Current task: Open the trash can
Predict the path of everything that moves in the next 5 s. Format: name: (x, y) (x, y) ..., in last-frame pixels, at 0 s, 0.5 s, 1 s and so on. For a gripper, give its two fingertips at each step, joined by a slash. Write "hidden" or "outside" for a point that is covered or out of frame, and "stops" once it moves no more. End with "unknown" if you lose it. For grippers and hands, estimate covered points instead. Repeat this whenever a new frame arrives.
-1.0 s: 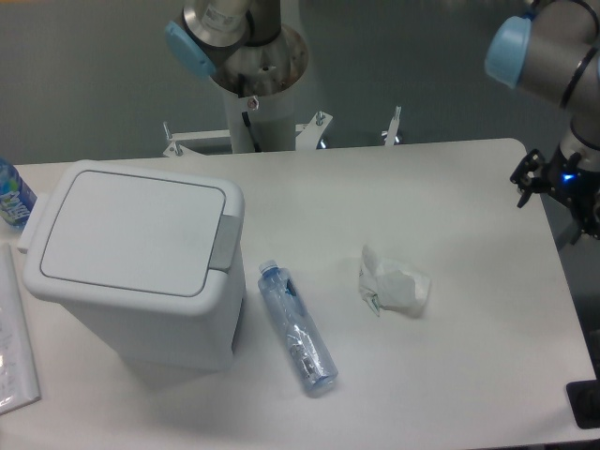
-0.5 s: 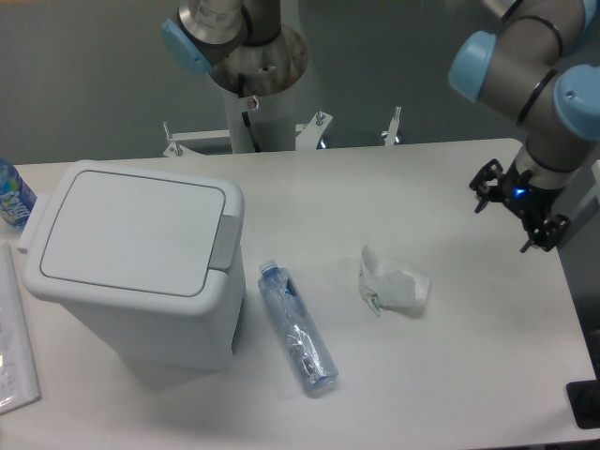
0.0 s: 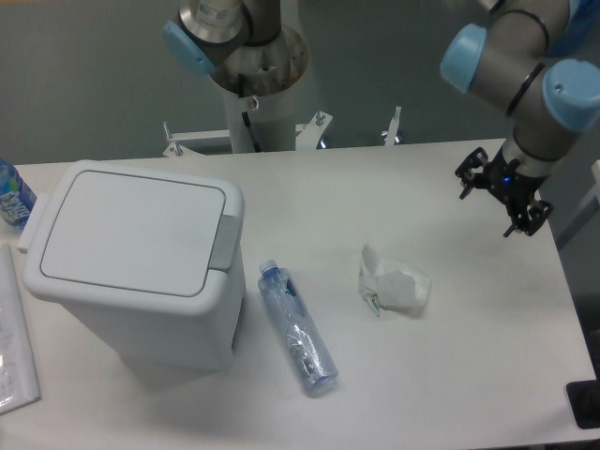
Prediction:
white trash can lid: (133, 232) (133, 232) (133, 232) (133, 232) (133, 232) (133, 232) (133, 232) (126, 228) (94, 211) (63, 195) (45, 186)
gripper: (518, 236)/(477, 200) (533, 207)/(483, 178) (493, 225)/(432, 206) (416, 229)/(351, 210) (356, 243)/(291, 219) (328, 266)/(261, 239) (320, 280)/(256, 252) (313, 285)/(249, 257) (314, 285)/(250, 258) (316, 288)/(252, 261) (405, 276)/(336, 256)

